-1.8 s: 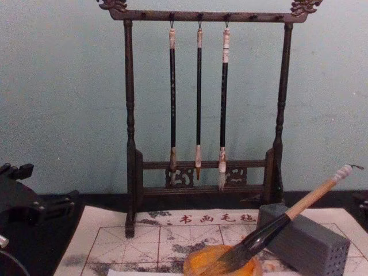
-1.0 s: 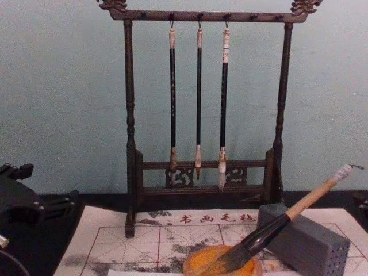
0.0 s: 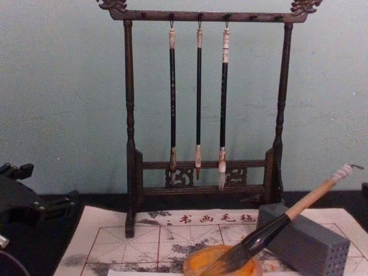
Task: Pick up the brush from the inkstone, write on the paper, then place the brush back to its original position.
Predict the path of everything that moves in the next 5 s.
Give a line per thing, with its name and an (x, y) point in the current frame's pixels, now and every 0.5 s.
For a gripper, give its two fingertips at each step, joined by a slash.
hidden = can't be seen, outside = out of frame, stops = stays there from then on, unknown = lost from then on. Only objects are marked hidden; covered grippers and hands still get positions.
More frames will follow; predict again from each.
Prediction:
right gripper: (364, 187)/(367, 209) (362, 187)/(366, 209) (341, 181)/(353, 204) (322, 174)/(341, 199) (317, 172)/(339, 198) (311, 169)/(337, 197) (309, 168)/(336, 197) (309, 168)/(336, 197) (310, 169)/(335, 196) (313, 174)/(332, 193) (317, 180)/(328, 189)

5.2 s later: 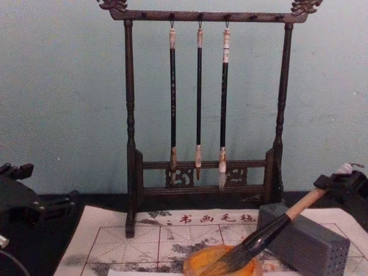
large calligraphy brush with wooden handle: (274, 226) (274, 226) (274, 221) (274, 210) (272, 207) (269, 206) (267, 208) (266, 210) (265, 214) (263, 218) (262, 222)
right gripper: (318, 182)/(326, 187) (318, 182)/(326, 187) (319, 177)/(327, 182) (322, 166)/(330, 172) (318, 161)/(326, 168) (313, 157)/(321, 165) (309, 154)/(318, 162) (306, 152)/(314, 160) (301, 155)/(310, 162) (297, 158)/(306, 163) (293, 161)/(303, 166)

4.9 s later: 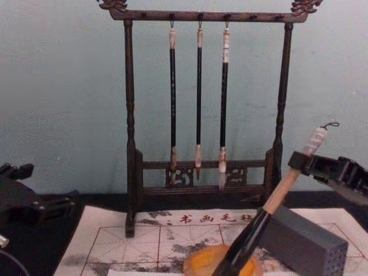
large calligraphy brush with wooden handle: (262, 221) (263, 226) (266, 229) (273, 227) (281, 225) (289, 223) (292, 217) (290, 204) (287, 192) (278, 198) (269, 211)
right gripper: (293, 160)/(303, 165) (293, 166)/(303, 170) (296, 168)/(305, 173) (303, 166)/(312, 170) (311, 163)/(320, 168) (319, 161)/(328, 165) (325, 154)/(333, 159) (327, 142)/(336, 149) (328, 132)/(337, 139) (319, 141)/(327, 148) (308, 156)/(316, 163)

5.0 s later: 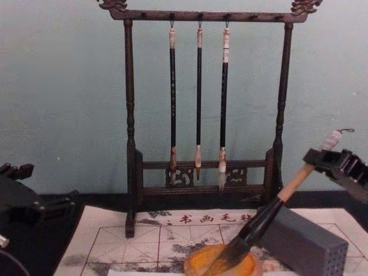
large calligraphy brush with wooden handle: (269, 211) (266, 217) (269, 220) (270, 224) (271, 226) stops
right gripper: (308, 156)/(316, 163) (304, 163)/(312, 170) (308, 170)/(316, 177) (310, 175)/(318, 182) (312, 180)/(320, 187) (313, 182)/(321, 189) (313, 183)/(321, 189) (308, 182)/(325, 194) (304, 177)/(327, 198) (301, 173)/(328, 200) (301, 173)/(328, 200)

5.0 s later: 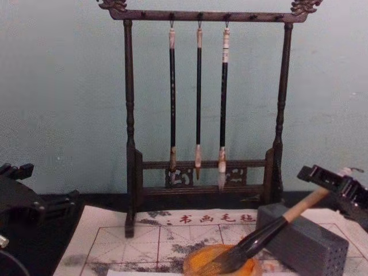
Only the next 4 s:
right gripper: (301, 173)/(328, 200) (309, 170)/(335, 197) (335, 181)/(353, 204) (351, 199)/(361, 217) (349, 206)/(358, 222) stops

